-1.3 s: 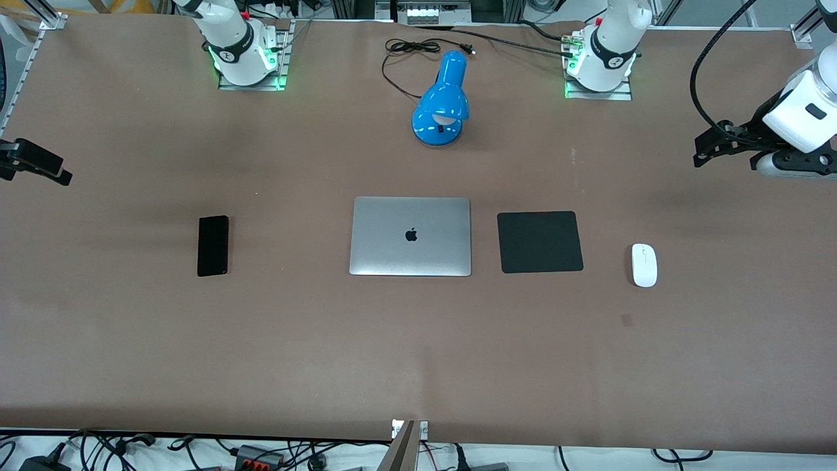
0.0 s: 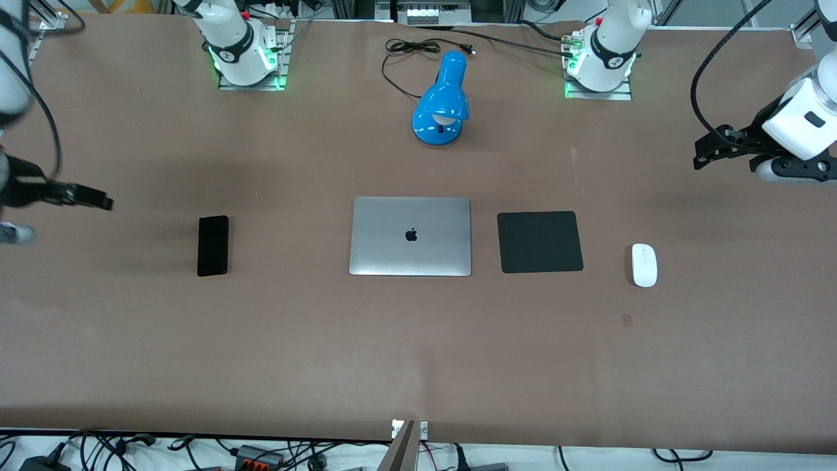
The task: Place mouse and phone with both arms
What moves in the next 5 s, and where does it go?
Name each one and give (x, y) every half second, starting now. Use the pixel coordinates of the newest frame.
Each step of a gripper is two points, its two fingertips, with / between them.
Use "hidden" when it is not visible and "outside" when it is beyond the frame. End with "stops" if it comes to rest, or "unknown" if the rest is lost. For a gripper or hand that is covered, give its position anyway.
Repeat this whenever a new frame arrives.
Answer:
black smartphone: (213, 246) (213, 246) (213, 246) (213, 246) (213, 246) (213, 246) (213, 246) (220, 248) (236, 254) (252, 260) (271, 262)
white computer mouse: (643, 264) (643, 264) (643, 264) (643, 264) (643, 264) (643, 264) (643, 264) (639, 262) (629, 257) (619, 252) (599, 245)
robot's left gripper: (696, 166)/(748, 168) (694, 189)/(744, 190) (675, 244)/(719, 244) (658, 274)/(696, 275) (636, 269)/(671, 273) (630, 263)/(665, 267) (631, 266)/(659, 270) (633, 268)/(655, 271) (638, 270)/(661, 273) (641, 259)/(666, 261) (569, 248)/(593, 249)
robot's right gripper: (68, 202)/(111, 206) (107, 224)/(145, 227) (153, 238)/(188, 242) (178, 241)/(211, 244) (191, 243)/(223, 242) (191, 240)/(223, 238) (195, 238)/(227, 235) (197, 238)/(229, 236) (199, 240)/(226, 238) (210, 252)/(237, 249) (274, 256)/(301, 255)

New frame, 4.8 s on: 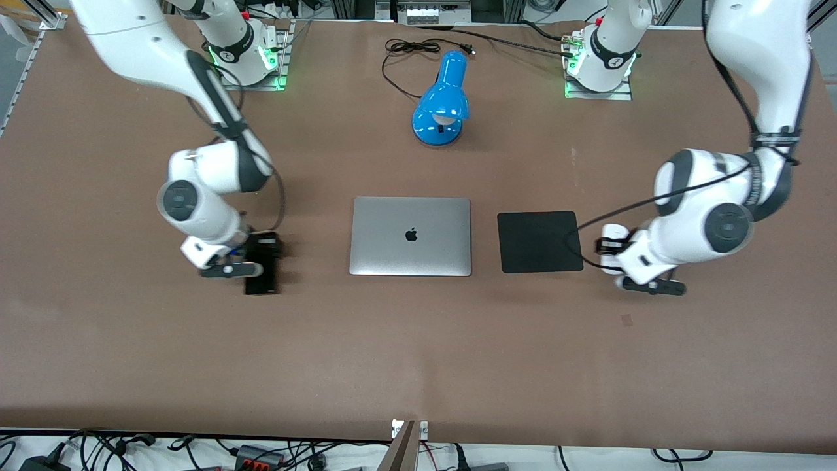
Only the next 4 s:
black smartphone: (262, 263) (282, 260) (303, 256) (312, 250) stops
white computer mouse: (613, 249) (581, 241) (548, 234) stops
robot's left gripper: (598, 251)/(623, 253) (542, 248)/(564, 247) (537, 238)/(558, 238) (535, 237)/(557, 236) (533, 240)/(566, 238) (581, 241)/(621, 234) (670, 237)/(718, 232) (695, 173)/(749, 170) (693, 154)/(746, 154)
robot's right gripper: (249, 256)/(277, 254) (282, 256)/(309, 254) (291, 248)/(318, 248) (303, 238)/(330, 239) (289, 244)/(323, 247) (168, 239)/(208, 250) (53, 194)/(94, 204) outside/(42, 188) (6, 163)/(59, 171)

